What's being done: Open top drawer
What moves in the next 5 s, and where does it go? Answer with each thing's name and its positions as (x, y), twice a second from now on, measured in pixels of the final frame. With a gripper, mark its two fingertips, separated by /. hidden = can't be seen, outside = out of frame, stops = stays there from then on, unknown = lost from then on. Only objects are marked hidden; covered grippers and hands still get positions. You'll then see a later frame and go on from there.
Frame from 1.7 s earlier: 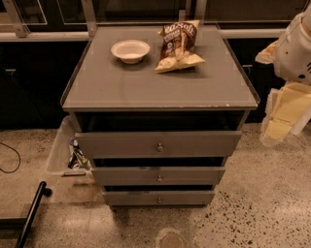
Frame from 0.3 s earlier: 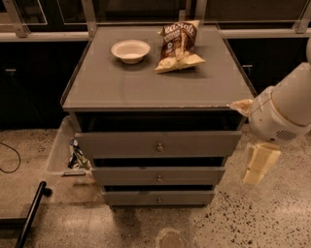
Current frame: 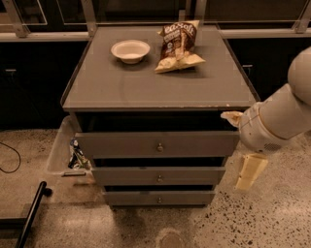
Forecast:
robot gripper with yellow fingers: (221, 115)/(241, 190) (215, 116)/(235, 187) (210, 118)/(229, 186) (206, 120)/(224, 185) (202, 121)/(218, 180) (199, 120)/(214, 177) (198, 120)/(213, 174) (197, 120)/(212, 172) (196, 124)/(209, 170) (196, 127)/(206, 166) (197, 131)/(204, 161)

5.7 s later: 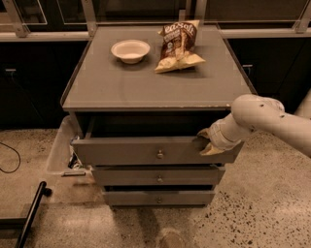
grey wooden top drawer: (159, 129) (159, 129) (159, 130) (159, 132) (159, 133) (159, 134) (159, 134) (159, 136) (159, 142) (159, 148) (159, 148)
robot gripper with yellow fingers: (197, 135)/(200, 154) (198, 135)/(200, 154) (200, 136)/(207, 165) (203, 139)/(206, 161) (204, 141)/(205, 161) (205, 141)/(206, 161) (205, 141)/(208, 165) (207, 144)/(212, 170) (214, 152)/(219, 176) (220, 160)/(226, 181) (221, 161)/(227, 180)

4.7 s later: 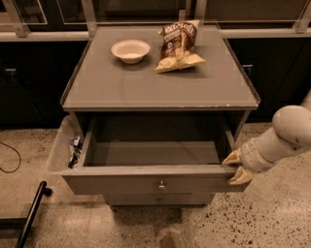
grey wooden top drawer: (159, 150) (159, 148) (159, 149) (159, 151) (159, 155) (159, 159) (158, 160) (158, 161) (158, 163) (159, 166) (159, 173)
robot gripper with yellow fingers: (222, 163)/(228, 183) (221, 161)/(227, 180) (222, 163)/(232, 187) (223, 165)/(235, 194) (225, 170)/(232, 190) (228, 175)/(234, 195) (229, 176)/(235, 197) (229, 178)/(237, 202) (228, 182)/(244, 216) (234, 188)/(242, 211) (243, 201)/(247, 214)

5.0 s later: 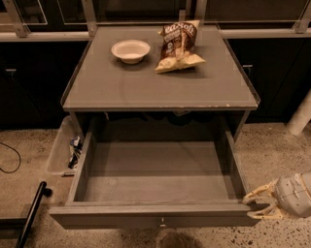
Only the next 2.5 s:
robot gripper with yellow fingers: (243, 201)/(247, 214) (243, 201)/(247, 214) (242, 201)/(247, 214) (241, 198)/(258, 229) (232, 181)/(262, 231) (219, 155)/(263, 227)

